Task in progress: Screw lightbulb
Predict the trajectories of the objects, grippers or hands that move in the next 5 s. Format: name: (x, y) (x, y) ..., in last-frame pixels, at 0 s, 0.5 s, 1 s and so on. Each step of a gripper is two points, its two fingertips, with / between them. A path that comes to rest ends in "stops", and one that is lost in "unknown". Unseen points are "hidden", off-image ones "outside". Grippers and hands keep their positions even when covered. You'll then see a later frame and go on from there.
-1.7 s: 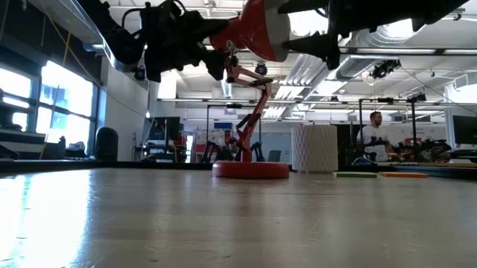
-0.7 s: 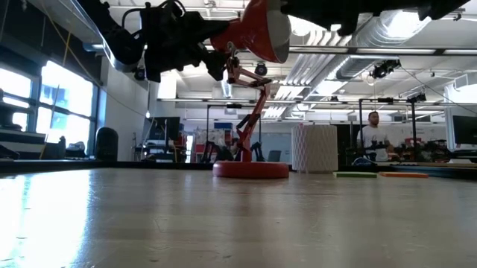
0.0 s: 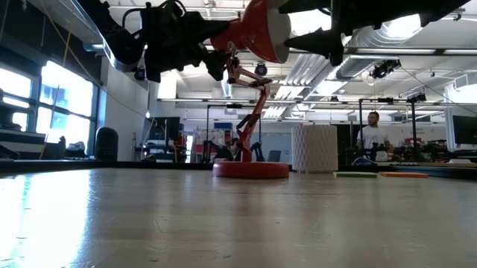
robot's right gripper: (279, 12)/(284, 43) (274, 18)/(277, 37) (278, 42)/(274, 16) (284, 28)/(280, 9) (302, 0)/(304, 7) (295, 12)/(298, 42) (276, 17)/(279, 50) (273, 19)/(274, 32) (280, 41)/(274, 11) (287, 12)/(287, 4) (286, 16)/(287, 44)

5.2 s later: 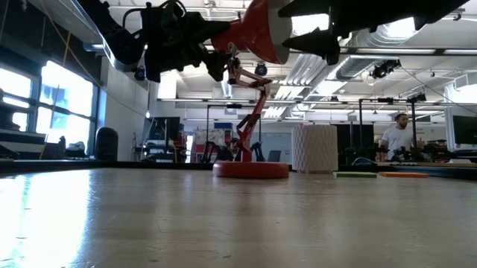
robot's right gripper: (278, 15)/(282, 44) (275, 27)/(281, 45) (278, 41)/(277, 23) (280, 46)/(277, 22) (282, 41)/(281, 23) (289, 26)/(293, 40) (275, 20)/(277, 49) (274, 35)/(275, 41) (277, 52)/(273, 28) (279, 50)/(275, 24) (281, 39)/(280, 19)

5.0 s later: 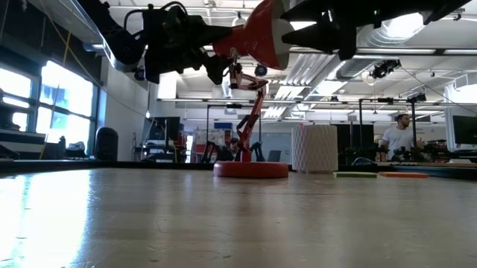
red desk lamp: (252, 92) (252, 92) (252, 92) (252, 92) (252, 92) (251, 92) (245, 93) (238, 93) stops
white light bulb: (274, 36) (274, 36) (274, 36) (274, 36) (276, 35) (286, 38) (299, 40) (305, 42) (312, 45) (335, 60) (365, 96)
robot's left gripper: (244, 52)/(233, 33) (244, 52)/(233, 34) (244, 52)/(233, 34) (244, 52)/(233, 34) (244, 52)/(233, 34) (244, 53)/(233, 35) (236, 58)/(226, 41) (227, 62)/(216, 40) (212, 63)/(205, 43) (201, 53)/(207, 46) (189, 42)/(196, 44)
robot's right gripper: (281, 39)/(280, 19) (293, 27)/(297, 48) (276, 25)/(280, 54) (277, 39)/(278, 45) (283, 43)/(279, 20) (293, 47)/(287, 22) (312, 47)/(308, 26) (314, 47)/(312, 27) (320, 56)/(317, 37) (338, 49)/(333, 38) (385, 112)/(368, 115)

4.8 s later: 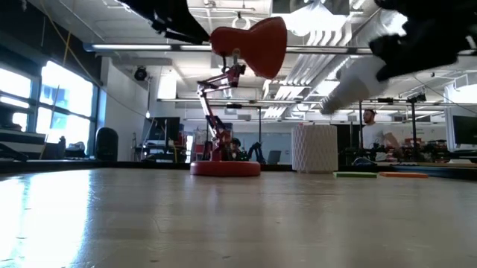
red desk lamp: (236, 95) (237, 95) (238, 96) (238, 96) (238, 96) (235, 96) (227, 95) (223, 92) (225, 89) (221, 83) (221, 83)
white light bulb: (358, 83) (377, 115) (396, 148) (408, 158) (417, 162) (427, 165) (427, 166) (415, 165) (414, 165) (430, 166) (434, 166)
robot's left gripper: (203, 41)/(209, 38) (181, 52)/(191, 48) (184, 61)/(194, 58) (183, 61)/(194, 57) (177, 55)/(195, 53) (201, 48)/(222, 47) (200, 56)/(219, 58) (191, 50)/(210, 50) (196, 63)/(212, 65) (169, 46)/(186, 50) (156, 50)/(174, 54)
robot's right gripper: (372, 76)/(355, 77) (391, 138)/(377, 146) (417, 149)/(388, 154) (434, 122)/(396, 126) (330, 93)/(327, 95) (289, 44)/(288, 49) (266, 32)/(262, 38) (261, 32)/(264, 39) (235, 23)/(234, 34) outside/(217, 2) (277, 9)/(271, 14)

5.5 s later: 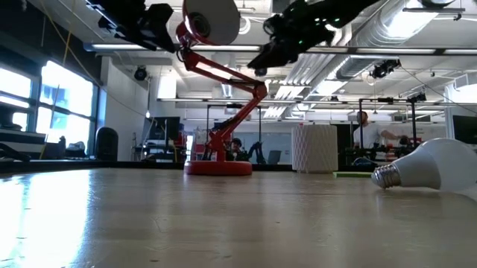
red desk lamp: (221, 83) (218, 85) (214, 86) (213, 86) (213, 86) (212, 86) (212, 86) (212, 86) (213, 87) (213, 89) (213, 92)
robot's left gripper: (157, 47)/(175, 50) (151, 55)/(169, 57) (148, 51)/(167, 52) (148, 48)/(166, 49) (149, 46)/(168, 47) (146, 48)/(165, 49) (129, 51)/(148, 50) (167, 120)/(187, 119) (191, 160)/(210, 161) (181, 160)/(199, 162) (152, 151)/(169, 156)
robot's right gripper: (252, 64)/(248, 64) (252, 88)/(244, 92) (252, 86)/(250, 90) (253, 94)/(251, 99) (251, 91)/(249, 100) (252, 62)/(253, 70) (280, 42)/(278, 52) (288, 69)/(283, 80) (268, 123)/(268, 129) (265, 160)/(266, 165) (277, 124)/(277, 128)

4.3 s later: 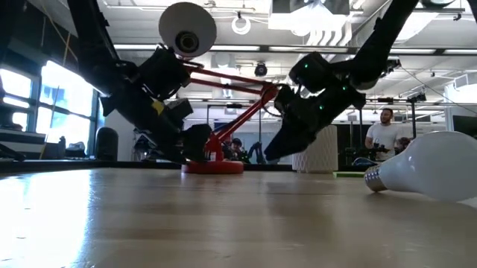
robot's left gripper: (186, 161)/(205, 162) (168, 158)/(186, 164) (155, 126)/(168, 118) (170, 44)/(176, 28) (143, 45)/(147, 34) (130, 70)/(131, 56) (132, 72)/(130, 57) (131, 77)/(131, 65) (130, 85)/(130, 80) (128, 69)/(127, 59) (128, 68)/(127, 58)
robot's right gripper: (264, 153)/(266, 159) (267, 145)/(269, 149) (307, 110)/(306, 117) (350, 42)/(344, 58) (385, 27)/(374, 44) (373, 42)/(363, 60) (368, 68)/(361, 84) (359, 99)/(358, 109) (360, 98)/(359, 112) (367, 70)/(362, 88) (369, 67)/(362, 85)

